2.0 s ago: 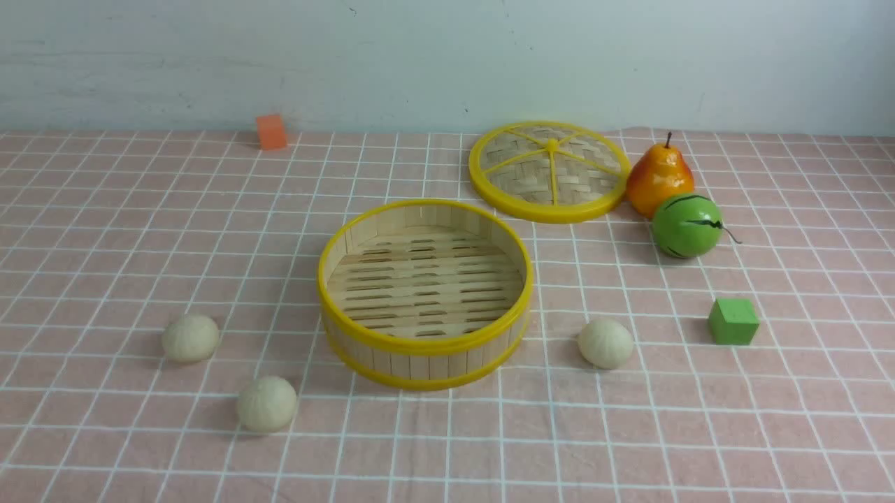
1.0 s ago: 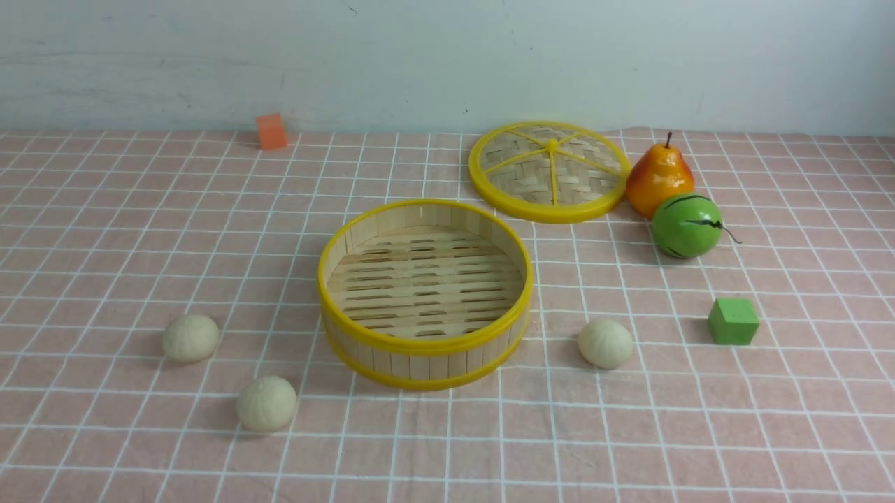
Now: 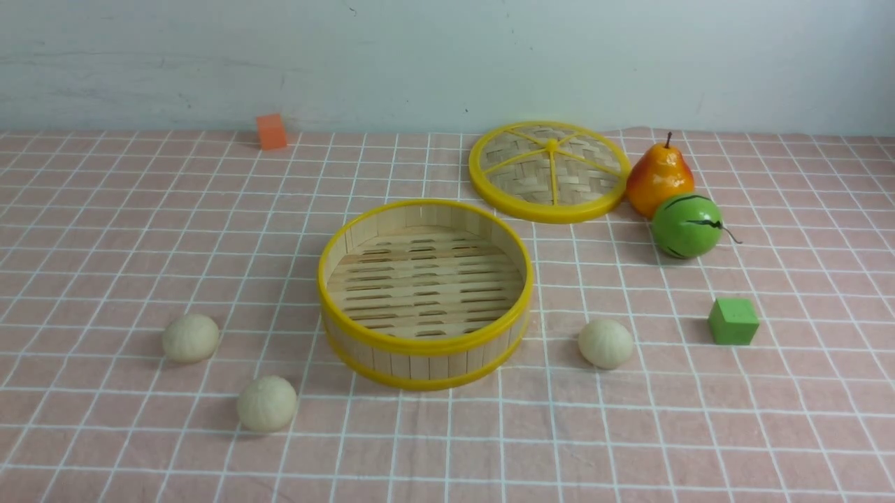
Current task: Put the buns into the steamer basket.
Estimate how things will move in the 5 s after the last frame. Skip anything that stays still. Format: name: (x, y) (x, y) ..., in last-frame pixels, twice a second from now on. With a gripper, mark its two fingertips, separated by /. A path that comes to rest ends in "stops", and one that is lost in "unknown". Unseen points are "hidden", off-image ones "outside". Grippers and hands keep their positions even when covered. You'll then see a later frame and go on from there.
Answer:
white bun: (190, 337) (190, 337) (190, 337) (190, 337) (190, 337) (194, 335) (213, 328) (293, 306) (373, 284) (394, 273) (365, 275)
robot's left gripper: outside outside/(41, 491) (46, 447)/(48, 445) outside (72, 331)/(145, 322) (134, 335)/(194, 330) (161, 334)/(204, 330) (191, 268)/(192, 268) (420, 241)/(421, 241) (377, 261)/(400, 264) (278, 143)/(351, 157)
robot's right gripper: outside outside outside (740, 481)/(741, 480) outside (688, 496)/(690, 491) (669, 500)/(672, 493) (669, 501)/(672, 493) outside/(724, 501) outside (725, 493)/(731, 479)

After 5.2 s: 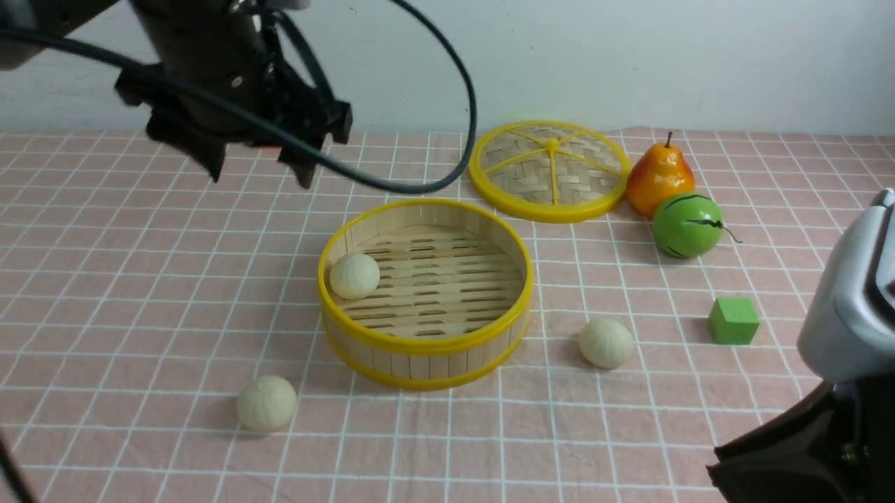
white bun: (266, 404) (266, 404) (271, 404) (272, 405) (265, 404) (271, 376) (327, 312) (402, 272) (405, 312) (416, 316) (417, 316)
robot's left gripper: (223, 163)/(303, 177) (233, 374)/(304, 377) (259, 391)/(309, 394) (282, 392)/(282, 392) (244, 392)/(303, 397) (261, 405)/(290, 407) (322, 253)/(324, 253) (400, 293)/(405, 294) (380, 262)/(425, 273) (314, 132)/(373, 146) (140, 215)/(194, 224)
robot's right gripper: (721, 484)/(727, 470) (722, 489)/(729, 472) (722, 489)/(729, 472) (725, 498)/(732, 480) outside/(735, 485) outside/(735, 485) outside/(736, 484) (790, 465)/(806, 449) (845, 382)/(867, 377) (730, 317)/(757, 312) (629, 317)/(668, 300)

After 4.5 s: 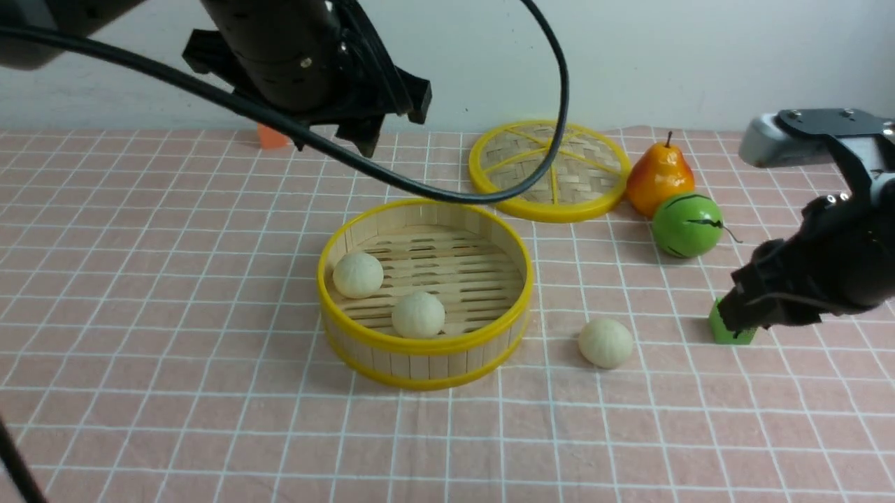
white bun: (606, 342) (606, 342) (602, 333) (594, 314) (576, 289) (473, 252) (457, 272) stops
robot's left gripper: (306, 127)/(366, 141) (127, 233)/(178, 242) (53, 383)/(83, 386) (49, 383)/(82, 386) (44, 378)/(77, 382) (27, 365)/(60, 370) outside outside outside stops
robot's right gripper: (724, 317)/(753, 311) (624, 315)/(663, 298) (587, 329)/(627, 312) (592, 340)/(615, 331) (573, 277)/(576, 275) (462, 254)/(466, 252) (446, 267)/(481, 250) (522, 117)/(548, 106) (599, 174)/(599, 174) (766, 210)/(767, 209) (776, 212)/(778, 210)

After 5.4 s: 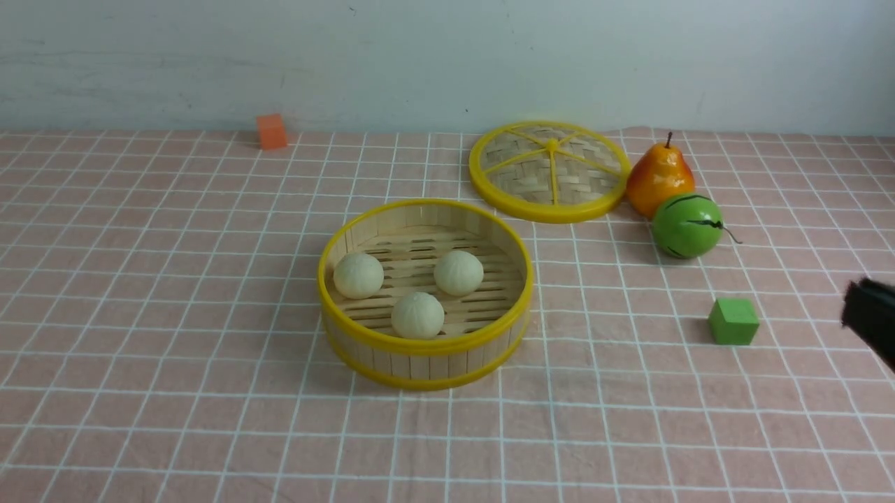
robot's right gripper: (842, 294)/(843, 294) outside outside outside outside outside outside stops

